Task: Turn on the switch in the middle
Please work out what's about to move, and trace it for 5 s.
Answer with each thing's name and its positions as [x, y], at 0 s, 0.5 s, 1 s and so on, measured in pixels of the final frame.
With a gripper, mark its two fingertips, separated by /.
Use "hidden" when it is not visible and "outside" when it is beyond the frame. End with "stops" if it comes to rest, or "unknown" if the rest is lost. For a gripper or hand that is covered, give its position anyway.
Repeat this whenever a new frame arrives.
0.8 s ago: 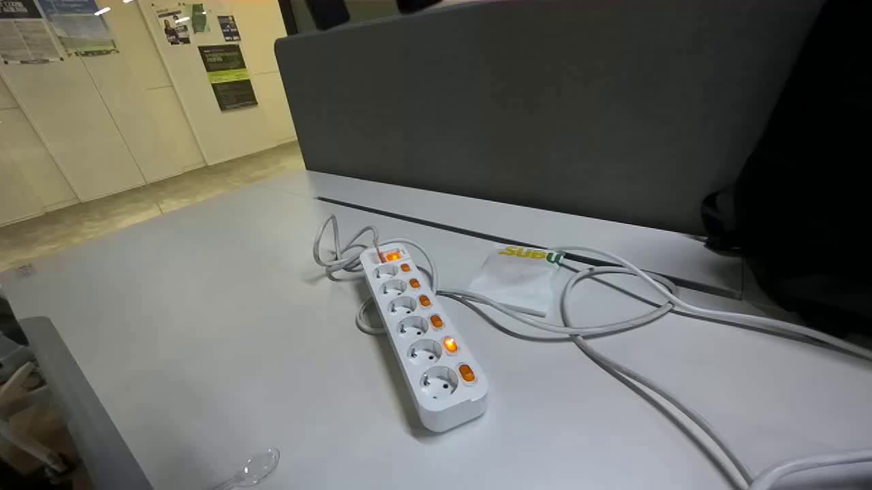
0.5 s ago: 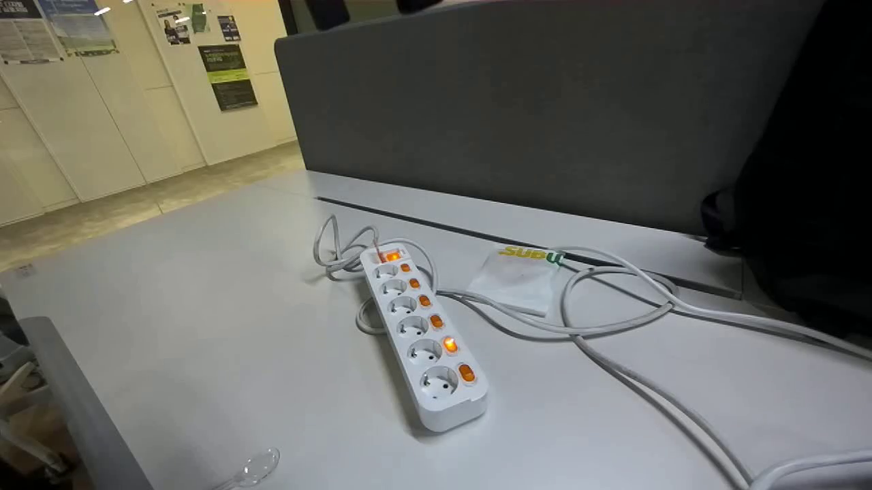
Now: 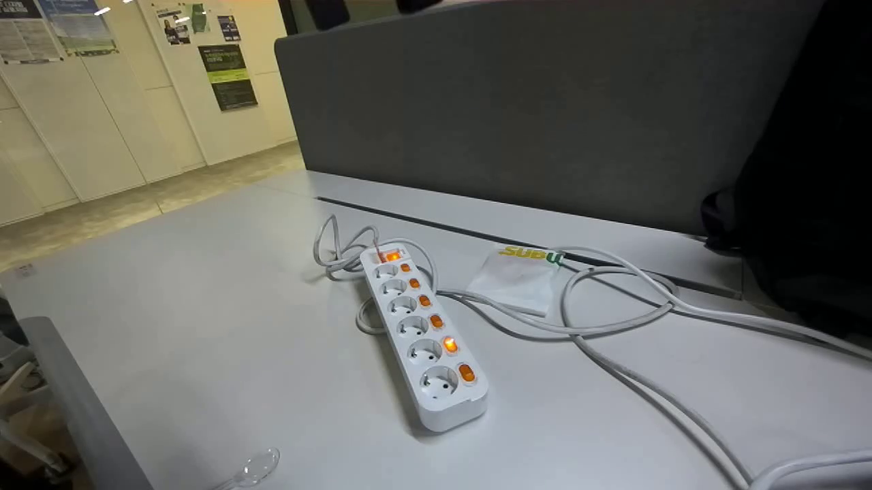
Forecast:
black robot gripper: [334, 26]/[414, 11] [390, 32]/[477, 16] [470, 110]/[511, 108] [482, 201]/[494, 198] [451, 241]/[460, 239] [442, 261]/[450, 258] [436, 277]/[444, 274] [430, 293]/[438, 291] [425, 299]/[433, 297] stops

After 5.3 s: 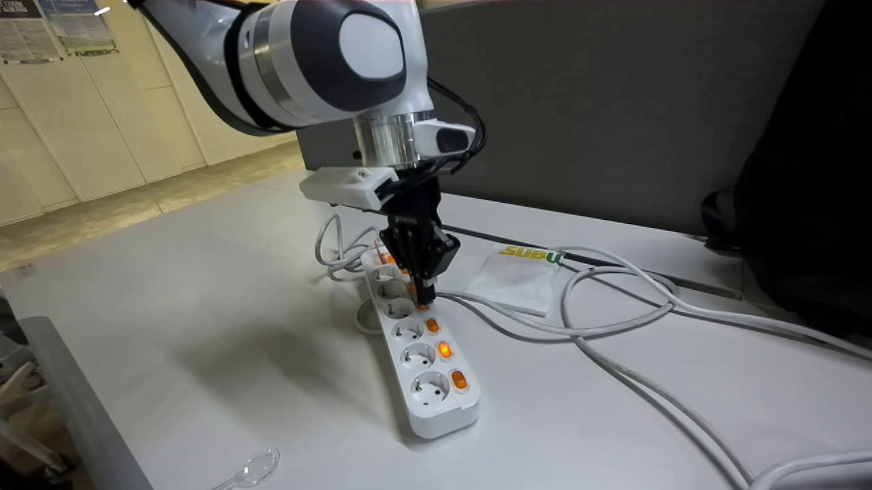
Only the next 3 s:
white power strip with orange switches: [417, 338] [407, 349] [402, 355] stops
black robot gripper: [422, 304]/[431, 301] [416, 311]/[424, 308] [411, 318]/[419, 315] stops

